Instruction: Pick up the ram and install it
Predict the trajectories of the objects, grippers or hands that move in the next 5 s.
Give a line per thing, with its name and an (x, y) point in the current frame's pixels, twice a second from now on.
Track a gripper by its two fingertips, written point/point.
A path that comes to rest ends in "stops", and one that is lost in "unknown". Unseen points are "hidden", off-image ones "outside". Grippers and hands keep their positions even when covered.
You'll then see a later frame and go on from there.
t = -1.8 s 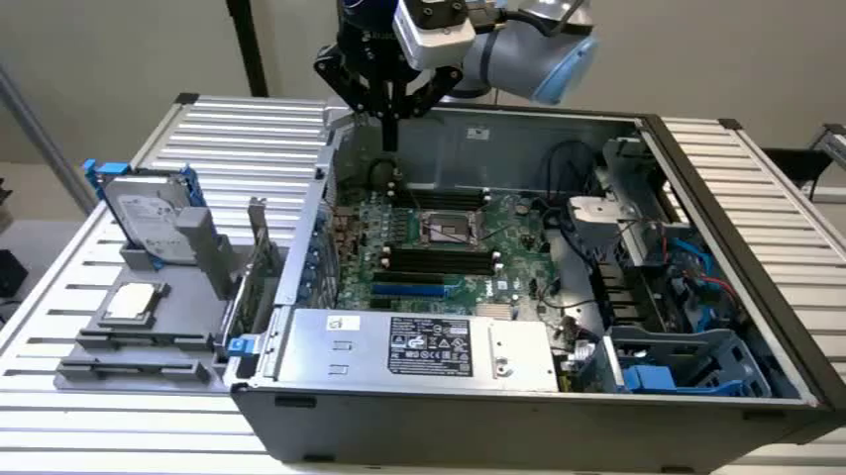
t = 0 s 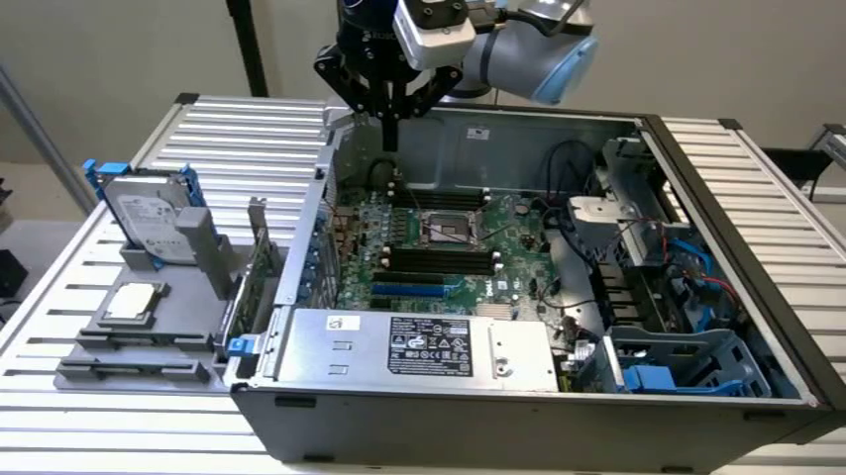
gripper: (392, 144)/(391, 144) (381, 145)/(380, 144) (361, 147)/(360, 146) (339, 149)/(338, 149) (316, 151)/(315, 151) (293, 154)/(293, 154) (273, 157)/(272, 157) (254, 160)/(253, 160) (239, 165)/(239, 165) (225, 169)/(224, 169) (207, 173)/(206, 173)

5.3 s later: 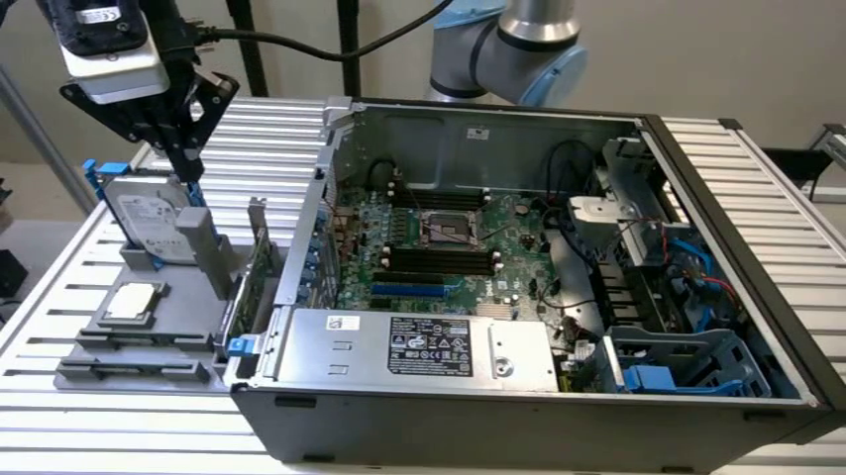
gripper: (194, 176)/(193, 176) (172, 180)/(171, 180) (149, 184)/(149, 184) (127, 190)/(127, 190) (107, 196)/(106, 195) (95, 203)/(95, 203) (86, 215)/(85, 215) (76, 229)/(75, 229) (66, 239)/(65, 239) stops

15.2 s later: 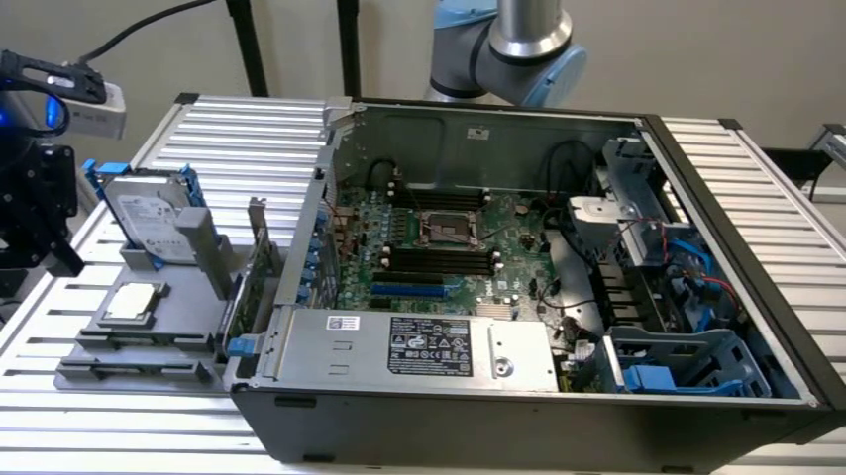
gripper: (74, 269)/(74, 270) (70, 276)/(70, 277) (74, 273)/(65, 286) (80, 271)/(65, 296) (85, 278)/(70, 303) (90, 284)/(75, 309) (94, 290)/(81, 314) (99, 295)/(86, 320) (103, 301)/(91, 325) (108, 306)/(96, 331) (112, 312)/(101, 336)

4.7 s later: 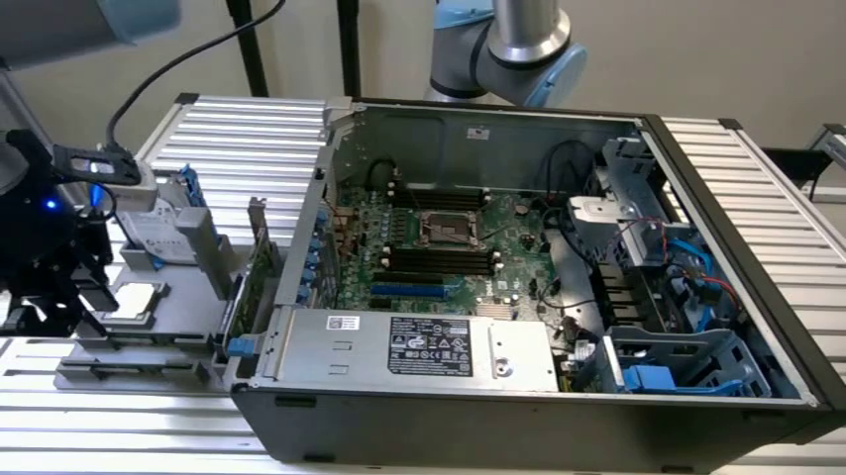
gripper: (110, 309)/(98, 333) (114, 314)/(103, 338) (119, 319)/(108, 343) (123, 324)/(113, 348) (127, 330)/(116, 354) (129, 339)/(119, 363) (131, 345)/(121, 369) (135, 350)/(125, 374) (138, 354)/(129, 378) stops

